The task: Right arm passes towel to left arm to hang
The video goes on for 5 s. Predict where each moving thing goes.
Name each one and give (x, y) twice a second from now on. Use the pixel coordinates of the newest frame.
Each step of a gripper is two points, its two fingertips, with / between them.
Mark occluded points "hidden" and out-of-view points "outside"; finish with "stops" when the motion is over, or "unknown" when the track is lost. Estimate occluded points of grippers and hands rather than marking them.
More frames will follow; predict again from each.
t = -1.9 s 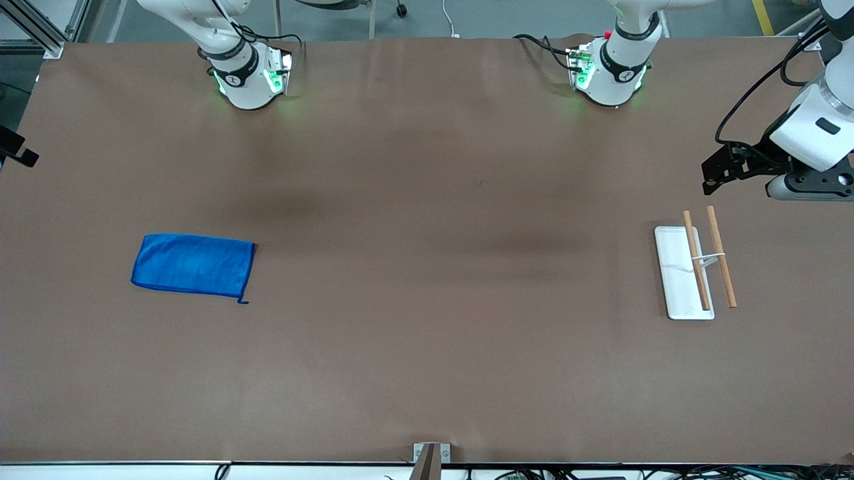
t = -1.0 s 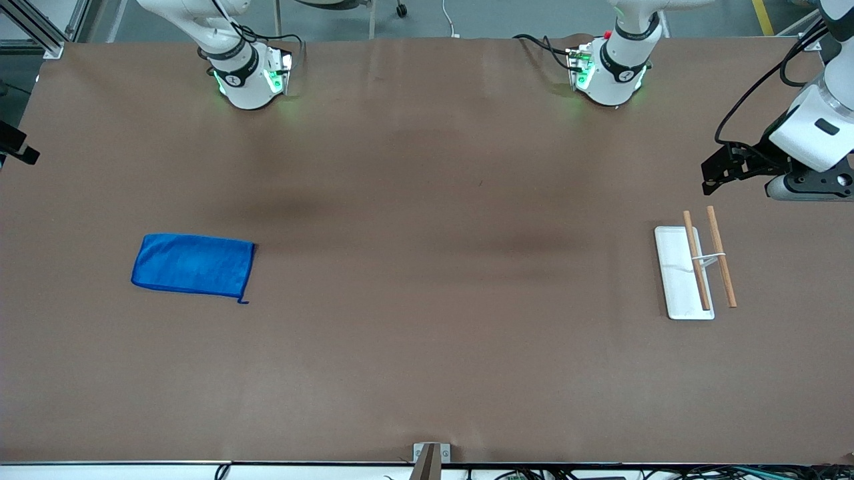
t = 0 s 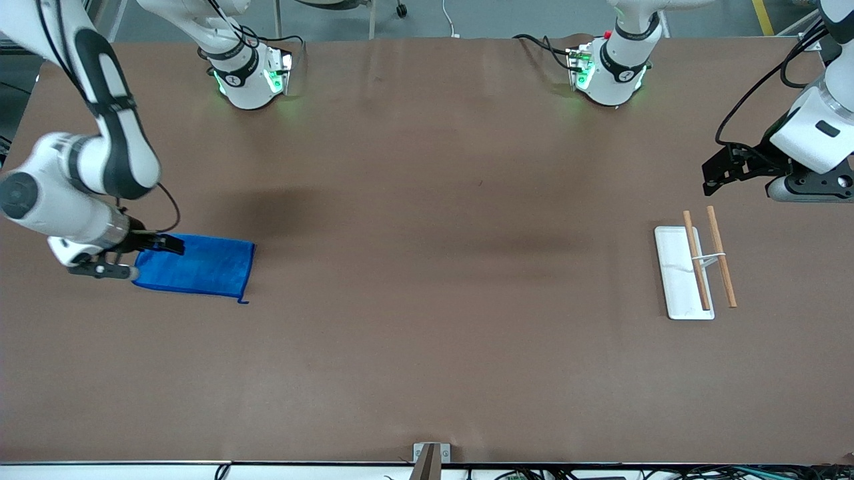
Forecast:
blue towel: (194, 265) (194, 265) (194, 266) (199, 265) (199, 262) (211, 257) (311, 249) (383, 227) (423, 208) (449, 195) (462, 191)
robot's left gripper: (708, 191)/(765, 192) (708, 191)/(765, 192) (708, 191)/(764, 192) (708, 191)/(764, 192) (713, 190)/(770, 192) (713, 197)/(769, 195) (714, 193)/(768, 196) (697, 161)/(733, 179) (647, 141)/(662, 158) (604, 132)/(609, 149) (556, 128)/(560, 144)
robot's right gripper: (144, 249)/(180, 252) (169, 261)/(202, 263) (176, 263)/(204, 265) (191, 262)/(196, 263) (186, 258)/(190, 258) (196, 253)/(201, 253) (301, 245)/(305, 245) (373, 225)/(375, 224) (418, 203)/(417, 201) (447, 188)/(446, 187) (460, 186)/(458, 184)

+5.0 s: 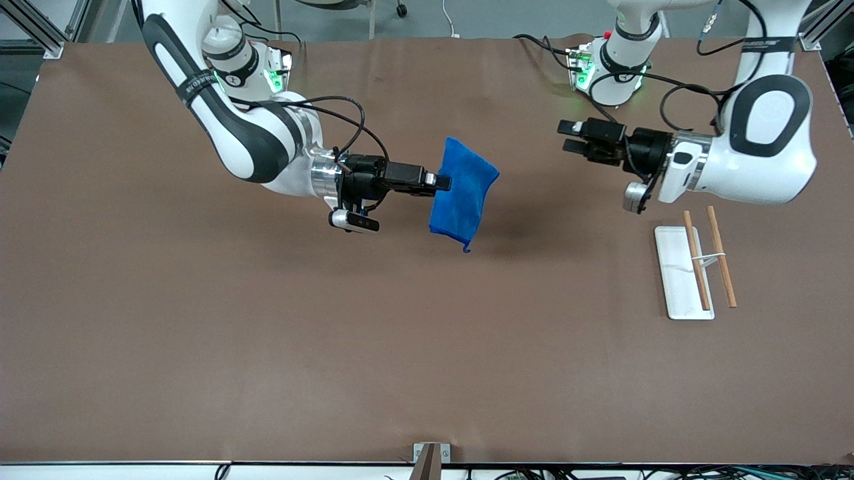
blue towel: (462, 191) (462, 191) (462, 191) (464, 190) (470, 191) (476, 194) (538, 226) (587, 260) (665, 273) (734, 266) (734, 259)
robot's left gripper: (560, 127)/(564, 143) (514, 152)/(518, 164) (492, 169)/(495, 175) (495, 178)/(495, 178) (512, 184)/(512, 184) (522, 190)/(522, 190) (537, 202)/(538, 203) (619, 237)/(620, 238) (710, 252)/(711, 253) (796, 243)/(797, 243) (811, 236)/(812, 236)
robot's right gripper: (459, 186)/(457, 184) (461, 185)/(458, 183) (461, 185)/(458, 183) (461, 185)/(459, 183) (461, 185)/(459, 183) (461, 186)/(457, 183) (417, 220)/(405, 211) (331, 261)/(335, 255) (240, 275)/(262, 269) (127, 254)/(163, 255) (36, 197)/(81, 202)

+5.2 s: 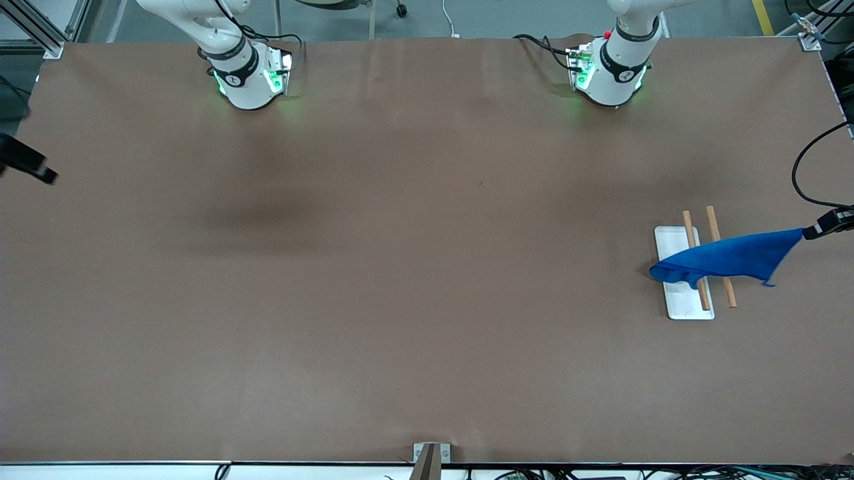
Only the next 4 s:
blue towel: (730, 259) (694, 263) stops
robot's left gripper: (805, 235)/(808, 235) (812, 223)/(831, 219) (784, 233)/(817, 231) (739, 225)/(786, 222) (734, 170)/(789, 167) (744, 143)/(799, 142) (734, 142)/(790, 141) (727, 163)/(782, 163) (729, 175)/(784, 174)
robot's right gripper: (8, 174)/(55, 182) outside/(25, 153) outside/(30, 162) stops

